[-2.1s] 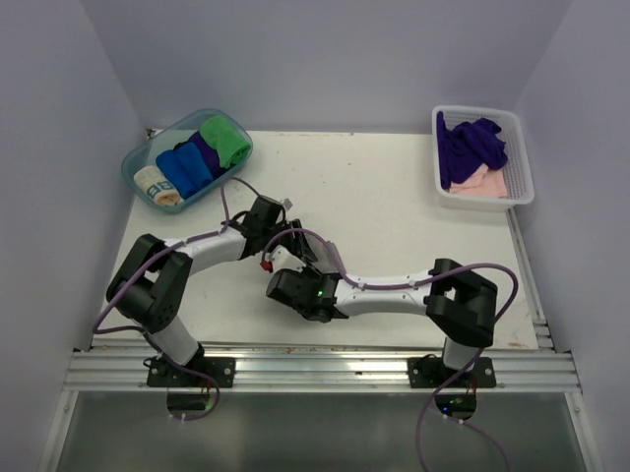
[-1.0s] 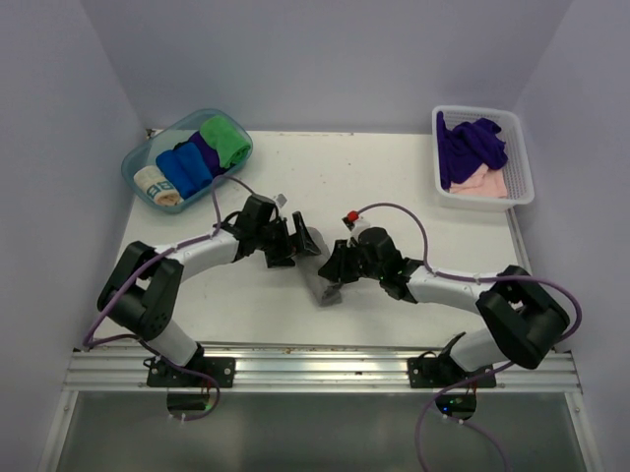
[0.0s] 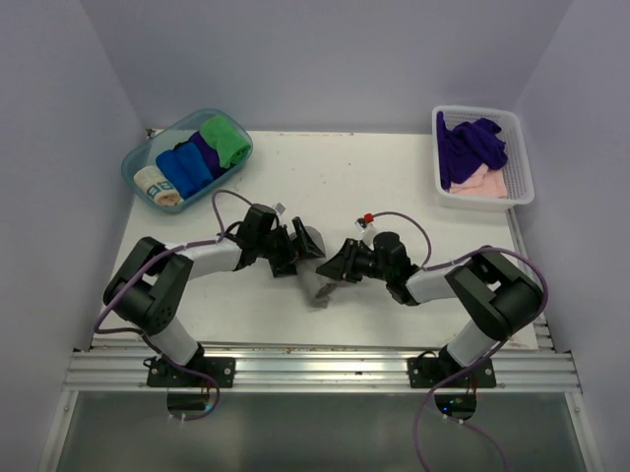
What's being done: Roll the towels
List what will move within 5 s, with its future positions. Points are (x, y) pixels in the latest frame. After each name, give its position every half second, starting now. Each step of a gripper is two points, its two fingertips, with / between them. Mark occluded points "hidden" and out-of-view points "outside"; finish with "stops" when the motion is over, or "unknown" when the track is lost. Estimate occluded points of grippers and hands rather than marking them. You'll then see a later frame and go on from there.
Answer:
gray rolled towel: (313, 266) (312, 266) (314, 269) (289, 235) (257, 192) (224, 149) (175, 151) (174, 158) (171, 165) (167, 170) (164, 175)
robot's left gripper: (301, 271)/(323, 256) (305, 271)/(325, 257) (308, 270)/(323, 259) (299, 253)/(314, 244) (249, 160)/(263, 151) (218, 147)/(229, 137) (168, 151)/(179, 140) (172, 157)/(181, 147) (165, 170)/(174, 159) (161, 173)/(173, 160) (158, 180)/(168, 166)
robot's right gripper: (318, 270)/(321, 271) (318, 270)/(321, 271) (317, 268)/(329, 271) (353, 244)/(376, 243) (360, 253)/(385, 251) (359, 256)/(383, 255) (354, 258)/(377, 256) stops

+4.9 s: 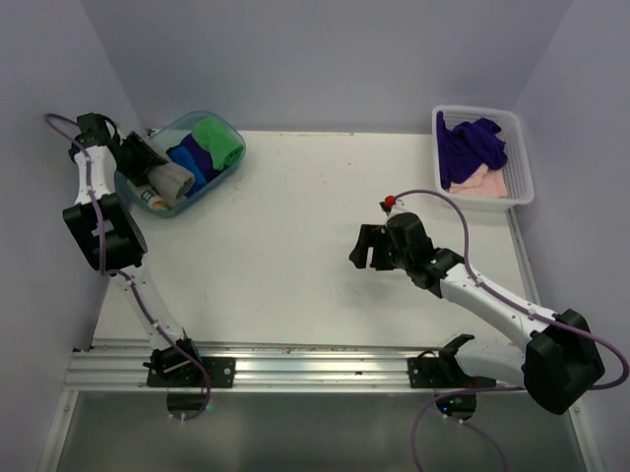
purple towel with white tag: (470, 148) (470, 148) (470, 148) (470, 148) (470, 148) (470, 148) (469, 148) (468, 148) (467, 150) (464, 156) (464, 163)
robot's left gripper: (157, 178)/(168, 164) (157, 186)/(169, 166) (147, 189)/(162, 161) (138, 183)/(155, 154) (162, 168)/(180, 144) (154, 157)/(175, 133) (225, 141)/(257, 132) (286, 192)/(318, 193) (297, 204)/(328, 207) (297, 201)/(329, 204) (290, 200)/(323, 203)
robot's right gripper: (351, 256)/(374, 256) (350, 254)/(373, 254) (350, 254)/(373, 253) (351, 256)/(374, 255) (351, 257)/(374, 256) (359, 241)/(385, 240) (423, 169)/(449, 180) (468, 153)/(485, 168) (467, 161)/(468, 161) (477, 150)/(478, 151) (476, 147)/(483, 155)

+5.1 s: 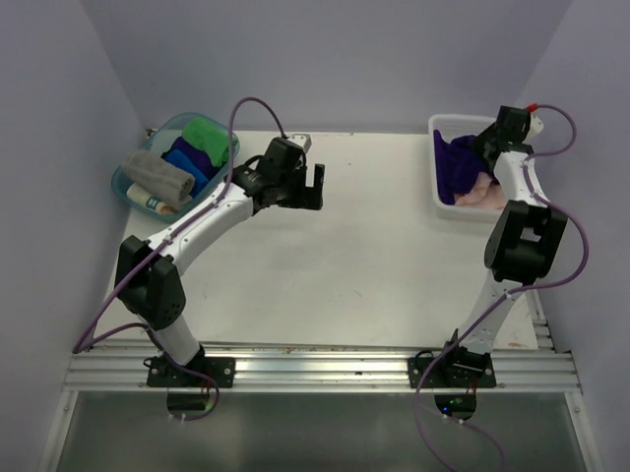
purple towel with white tag: (464, 165) (465, 166) (465, 166) (466, 162) (462, 149) (367, 192) (340, 248) (334, 261) (334, 257) (330, 229) (317, 185)
robot's left gripper: (289, 200)/(321, 203) (289, 196)/(322, 199) (289, 197)/(322, 200) (289, 197)/(322, 200) (284, 198)/(317, 202) (235, 178)/(270, 173) (253, 218)/(284, 216) (275, 277)/(300, 278) (293, 279)/(293, 279) (284, 219)/(284, 219) (225, 142)/(225, 142)
robot's right gripper: (475, 148)/(485, 159) (463, 151)/(478, 163) (465, 157)/(469, 159) (481, 132)/(481, 132) (497, 75)/(497, 75) (385, 141)/(385, 141) (363, 205)/(377, 207) (339, 279)/(357, 275) (335, 289)/(346, 288) (371, 234)/(371, 234) (416, 166)/(416, 166)

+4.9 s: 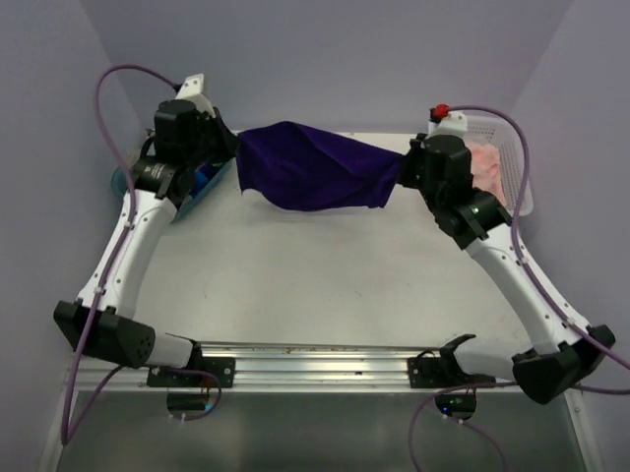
purple towel with white tag: (315, 168) (325, 240) (327, 247) (327, 247) (327, 247) (323, 242) (325, 240) (327, 238) (327, 237) (326, 236) (328, 218)
robot's left gripper: (238, 140)/(238, 140) (217, 240)/(248, 231) (214, 256)/(236, 247) (218, 281)/(236, 271) (230, 270)/(230, 270) (234, 235)/(234, 235) (197, 127)/(197, 127) (229, 266)/(229, 266) (218, 254)/(218, 254) (218, 254)/(218, 254) (215, 213)/(215, 213)
robot's right gripper: (404, 160)/(404, 160) (413, 254)/(438, 259) (396, 262)/(419, 266) (390, 269)/(414, 275) (405, 291)/(424, 301) (408, 263)/(408, 263) (438, 135)/(438, 135) (419, 263)/(436, 271) (419, 273)/(436, 282) (420, 273)/(426, 276) (433, 230)/(433, 230)

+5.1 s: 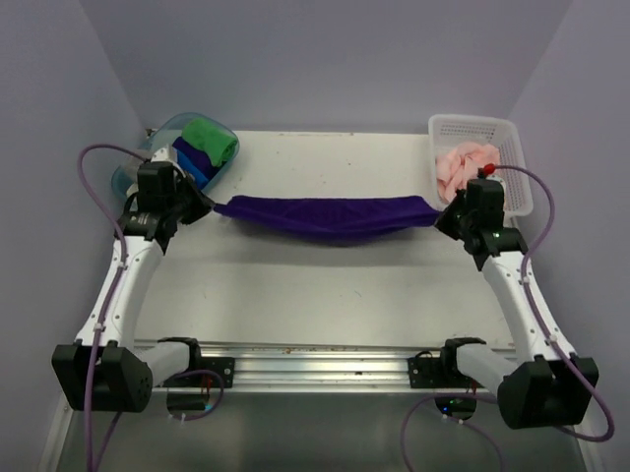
purple towel with white tag: (328, 216) (329, 227) (332, 252) (321, 273) (321, 259) (322, 261) (323, 270) (323, 271) stops
robot's left gripper: (213, 203)/(213, 203) (192, 180)/(192, 180) (166, 208)/(166, 208) (179, 211)/(179, 211) (211, 213)/(211, 213) (210, 230)/(210, 230) (213, 260)/(213, 260) (212, 261)/(212, 261) (216, 272)/(216, 272) (210, 268)/(210, 268) (206, 274)/(215, 269)
robot's right gripper: (438, 219)/(438, 219) (472, 203)/(472, 203) (503, 244)/(503, 244) (463, 251)/(463, 251) (428, 221)/(428, 221) (431, 245)/(431, 245) (428, 280)/(428, 280) (429, 279)/(429, 279) (428, 287)/(428, 287) (433, 290)/(433, 290) (428, 290)/(438, 297)

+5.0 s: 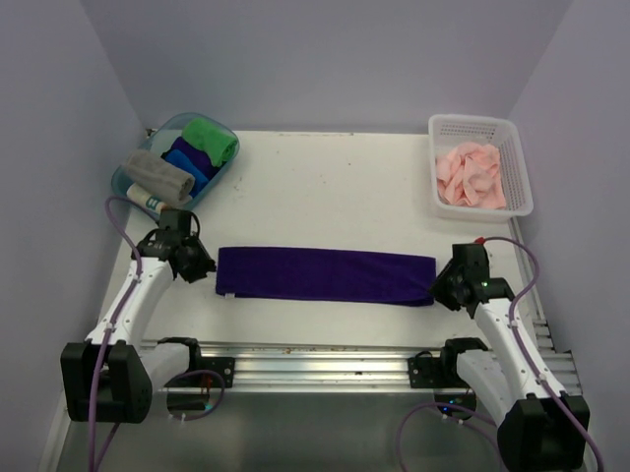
purple towel with white tag: (326, 275) (326, 275) (326, 275) (326, 275) (332, 271) (340, 265) (334, 264) (321, 265) stops
robot's left gripper: (206, 274)/(214, 269) (217, 255)/(228, 250) (228, 274)/(237, 270) (229, 277)/(237, 273) (230, 276)/(238, 272) (263, 268)/(270, 265) (258, 248)/(265, 244) (251, 271)/(257, 268) (254, 270)/(260, 267) (255, 270)/(261, 267) (243, 263)/(254, 258)
robot's right gripper: (429, 291)/(436, 297) (431, 282)/(441, 288) (426, 282)/(434, 287) (425, 281)/(435, 287) (435, 273)/(435, 273) (438, 242)/(438, 242) (354, 241)/(354, 241) (302, 245)/(302, 245) (286, 252)/(286, 252) (270, 258)/(284, 253) (297, 234)/(303, 233)

